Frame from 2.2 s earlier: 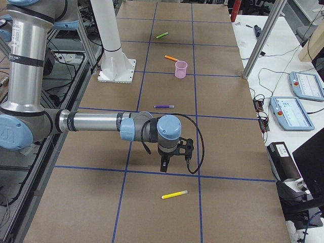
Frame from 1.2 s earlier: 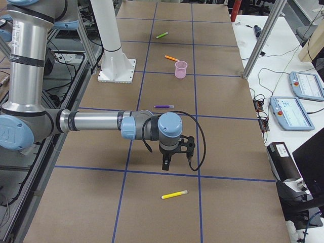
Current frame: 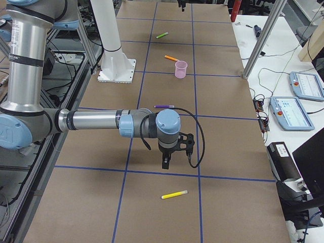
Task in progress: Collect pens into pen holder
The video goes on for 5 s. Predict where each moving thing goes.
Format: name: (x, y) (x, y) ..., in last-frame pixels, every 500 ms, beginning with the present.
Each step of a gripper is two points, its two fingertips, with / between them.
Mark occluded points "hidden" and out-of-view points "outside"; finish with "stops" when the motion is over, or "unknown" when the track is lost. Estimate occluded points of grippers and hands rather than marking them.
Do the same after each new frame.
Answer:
robot's left gripper: (179, 9)/(182, 13) (169, 18)/(173, 22) (164, 25)/(169, 30) (164, 30)/(168, 35) (164, 31)/(168, 37) (164, 33)/(167, 37) stops

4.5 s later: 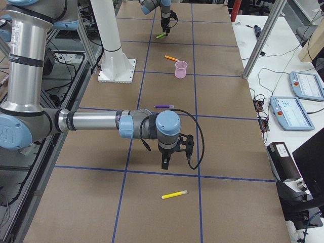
green pen: (162, 35) (162, 35) (162, 35) (163, 35) (164, 32) (167, 29) (177, 29) (187, 28) (196, 28) (197, 32) (199, 35)
robot's left gripper: (163, 34)/(166, 37) (163, 34)/(166, 37) (163, 34)/(165, 37) (164, 36)/(165, 37) (164, 34)/(164, 35) (171, 29)/(171, 30) (185, 23)/(185, 24) (196, 20)/(195, 21) (200, 28)/(199, 29) (202, 33)/(201, 33) (203, 34)/(202, 35)
robot's right gripper: (168, 148)/(166, 165) (168, 148)/(166, 165) (168, 147)/(166, 165) (169, 147)/(166, 165) (169, 147)/(167, 165) (171, 147)/(169, 165) (174, 149)/(172, 167) (179, 152)/(177, 170) (179, 153)/(177, 171) (178, 167)/(179, 186) (177, 184)/(180, 203)

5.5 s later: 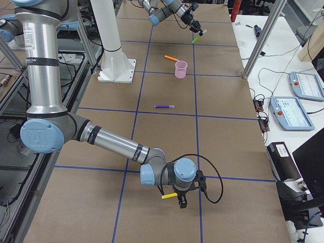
green pen: (199, 36) (199, 37) (199, 37) (199, 38) (199, 38) (199, 38) (199, 38) (199, 39) (195, 44) (188, 50) (186, 56)
yellow pen: (175, 194) (175, 194) (175, 194) (175, 194) (175, 194) (175, 194) (178, 191) (183, 185) (190, 172) (199, 157) (204, 146)
robot's left gripper: (203, 35)/(202, 36) (203, 36)/(203, 37) (203, 37)/(203, 38) (203, 37)/(203, 38) (203, 37)/(203, 38) (203, 37)/(203, 38) (203, 37)/(203, 38) (203, 37)/(203, 38) (198, 43)/(197, 44) (191, 49)/(190, 50) (190, 56)/(189, 57)
robot's right gripper: (177, 185)/(181, 203) (178, 185)/(183, 203) (178, 185)/(182, 202) (177, 185)/(181, 201) (177, 189)/(179, 200) (177, 190)/(179, 199) (178, 192)/(179, 195) (184, 186)/(185, 189) (195, 169)/(197, 172) (203, 153)/(204, 156) (207, 142)/(209, 145)

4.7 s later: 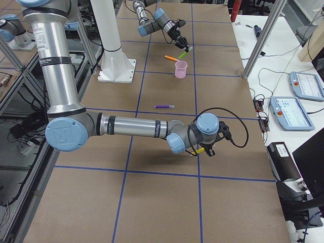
green pen: (185, 53) (186, 58) (185, 63) (183, 68) (182, 70) (182, 70) (182, 70) hidden hidden hidden hidden
yellow pen: (202, 150) (205, 143) (207, 139) (208, 135) (211, 126) (216, 112) (221, 97) (216, 89) (210, 82) (203, 76) (200, 73)
robot's left gripper: (189, 52)/(189, 53) (190, 58)/(189, 58) (189, 61)/(188, 61) (189, 61)/(187, 62) (190, 57)/(185, 61) (192, 50)/(187, 55) (188, 40)/(184, 44) (183, 42)/(180, 47) (179, 49)/(176, 55) (177, 54)/(173, 59) (176, 56)/(174, 61)
robot's right gripper: (205, 147)/(207, 150) (208, 140)/(210, 142) (209, 137)/(210, 140) (210, 134)/(211, 137) (215, 123)/(217, 126) (221, 104)/(223, 107) (224, 92)/(226, 94) (222, 84)/(223, 86) (212, 78)/(214, 80) (204, 73)/(206, 75) (201, 70)/(203, 72)

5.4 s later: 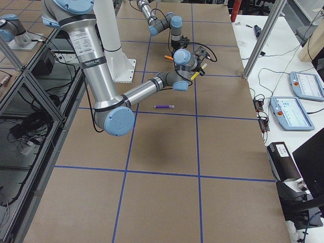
yellow pen: (199, 71) (199, 70) (199, 69) (199, 69) (198, 66) (195, 61) (192, 57) (189, 55) (186, 55) (182, 60) (180, 65)
orange pen: (172, 58) (172, 58) (171, 58) (171, 58) (174, 55) (180, 48) (186, 41) (189, 39) stops
robot's left gripper: (177, 58)/(174, 62) (176, 59)/(174, 62) (176, 59)/(174, 62) (174, 60)/(174, 61) (175, 58)/(174, 59) (182, 49)/(182, 50) (191, 42)/(190, 43) (193, 39)/(193, 40) stops
robot's right gripper: (201, 69)/(202, 71) (201, 67)/(202, 69) (201, 66)/(202, 68) (201, 66)/(203, 68) (201, 64)/(203, 66) (201, 58)/(202, 60) (195, 54)/(197, 56) (187, 50)/(189, 51) (187, 52)/(188, 54) (185, 56)/(186, 58) (183, 57)/(186, 61)

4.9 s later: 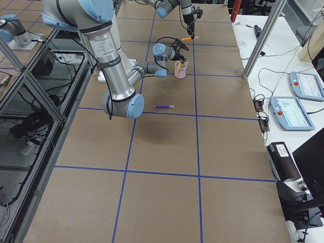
orange pen: (190, 38) (192, 37) (194, 35) (197, 32) (196, 38) (194, 44) (193, 50) stops
robot's left gripper: (193, 39)/(193, 40) (194, 39)/(193, 40) (197, 36)/(196, 36) (200, 32)/(199, 33) (200, 32)/(199, 32) (195, 40)/(194, 40) (196, 49)/(195, 49) stops
robot's right gripper: (184, 58)/(186, 60) (181, 54)/(188, 61) (186, 52)/(193, 59) (193, 63)/(197, 73) (191, 84)/(191, 94) (183, 92)/(183, 102) (179, 90)/(178, 101) (177, 93)/(176, 104) (173, 97)/(172, 107) (170, 100)/(169, 109) (169, 102)/(168, 109)

